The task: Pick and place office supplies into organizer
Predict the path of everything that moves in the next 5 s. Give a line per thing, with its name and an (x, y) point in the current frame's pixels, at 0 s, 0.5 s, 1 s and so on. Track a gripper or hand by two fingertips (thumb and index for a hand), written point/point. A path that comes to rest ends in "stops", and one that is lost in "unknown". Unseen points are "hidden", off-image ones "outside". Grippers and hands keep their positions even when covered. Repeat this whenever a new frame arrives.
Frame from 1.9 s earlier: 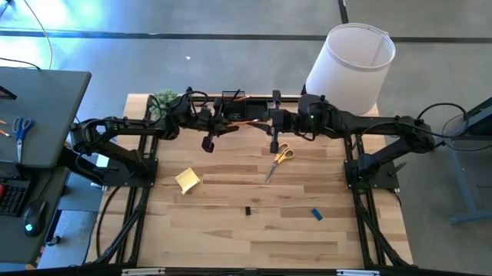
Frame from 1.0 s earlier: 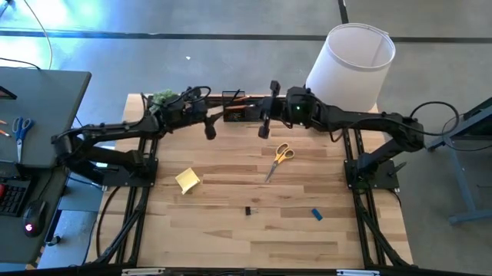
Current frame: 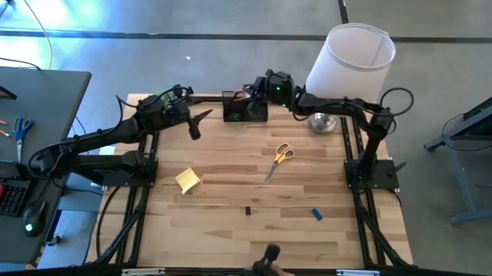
orange pencil: (247, 98) (246, 99) (245, 99) (245, 98) (244, 98) (244, 98) (243, 97) (242, 96) (241, 96) stops
robot's right gripper: (243, 88)/(243, 88) (243, 90)/(243, 90) (241, 90)/(242, 88) (247, 93)/(249, 90) (249, 99)/(252, 96) (252, 99)/(253, 98) (249, 99)/(252, 96) (248, 98)/(250, 95) (249, 98)/(249, 97) (251, 91)/(251, 90) (244, 92)/(244, 91)

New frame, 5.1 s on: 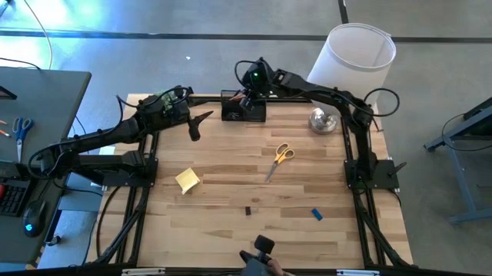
human hand: (269, 271)/(269, 261) (265, 268)/(264, 255) (261, 265)/(267, 256) outside outside outside outside outside outside outside outside
robot's left gripper: (210, 101)/(213, 111) (210, 102)/(213, 111) (210, 102)/(213, 112) (210, 104)/(213, 113) (204, 108)/(208, 118) (203, 119)/(205, 128) (208, 158)/(208, 163) (199, 188)/(199, 189) (193, 195)/(193, 195) (190, 184)/(191, 185) (189, 180)/(189, 181)
robot's right gripper: (243, 93)/(243, 92) (240, 92)/(240, 91) (240, 95)/(243, 90) (241, 118)/(243, 112) (255, 142)/(256, 139) (265, 159)/(266, 155) (268, 158)/(267, 155) (270, 163)/(269, 160) (271, 168)/(270, 164) stops

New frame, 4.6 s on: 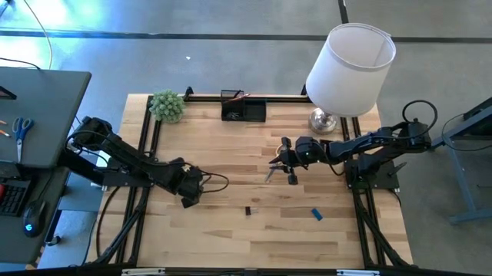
yellow sticky note pad: hidden hidden (188, 177) (198, 190) (211, 204) (213, 205) (214, 205) hidden hidden (240, 190) (246, 179)
robot's left gripper: (191, 183)/(191, 183) (189, 180)/(189, 180) (189, 178)/(190, 180) (191, 181)/(192, 185) (221, 203)/(221, 205) (210, 201)/(210, 203) (210, 204)/(211, 215) (207, 199)/(209, 210) (213, 210)/(213, 211) (234, 185)/(234, 185) (246, 177)/(246, 177)
robot's right gripper: (270, 167)/(269, 164) (270, 168)/(269, 164) (270, 168)/(269, 164) (270, 168)/(269, 164) (270, 174)/(268, 170) (265, 181)/(264, 177) (257, 184)/(256, 180) (257, 183)/(256, 179) (257, 182)/(256, 178) (259, 187)/(257, 183) (257, 180)/(256, 176)

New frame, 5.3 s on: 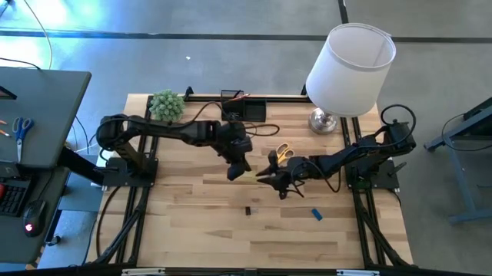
yellow sticky note pad: (250, 172) (262, 184) (271, 191) (272, 191) (270, 193) (269, 195) stops
robot's left gripper: (250, 172)/(250, 172) (259, 172)/(259, 172) (249, 176)/(249, 176) (249, 182)/(249, 182) (258, 184)/(258, 184) (262, 194)/(262, 194) (262, 194)/(262, 194) (262, 195)/(262, 195) (261, 194)/(261, 194) (263, 192)/(263, 192) (264, 190)/(264, 190)
robot's right gripper: (257, 180)/(256, 176) (256, 176)/(255, 166) (264, 166)/(264, 160) (281, 174)/(281, 169) (277, 188)/(277, 182) (276, 187)/(276, 182) (276, 188)/(276, 182) (273, 195)/(274, 189) (273, 196)/(273, 190) (274, 200)/(275, 195) (277, 198)/(279, 193)

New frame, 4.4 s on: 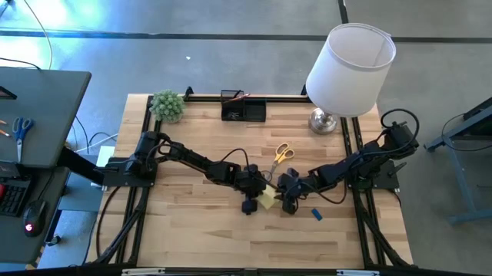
yellow sticky note pad: (268, 197) (269, 198) (270, 198) (271, 199) (269, 198) (269, 188) (263, 156) hidden hidden hidden hidden
robot's left gripper: (262, 193)/(262, 193) (264, 190)/(264, 190) (267, 194)/(267, 194) (268, 193)/(268, 193) (268, 193)/(268, 193) (260, 176)/(260, 176) (249, 135)/(249, 135) (239, 121)/(239, 121) (226, 116)/(226, 116) (218, 117)/(218, 117) (218, 118)/(218, 118)
robot's right gripper: (275, 198)/(275, 193) (277, 198)/(278, 194) (276, 197)/(278, 193) (272, 196)/(274, 192) (272, 199)/(274, 196) (274, 194)/(275, 193) (268, 156)/(268, 156) (259, 115)/(259, 115) (254, 103)/(254, 103) stops

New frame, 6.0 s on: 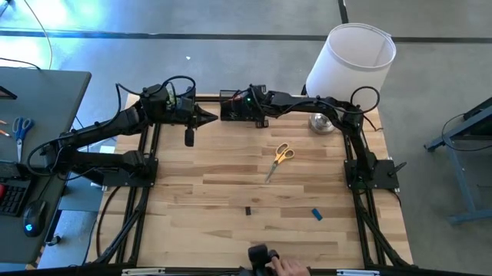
robot's right gripper: (255, 108)/(255, 105) (254, 104)/(254, 103) (254, 108)/(254, 107) (254, 112)/(253, 110) (255, 119)/(255, 118) (254, 110)/(254, 109) (253, 111)/(253, 111) (257, 118)/(257, 118) (252, 114)/(252, 114) (263, 130)/(263, 130) (275, 154)/(275, 154)

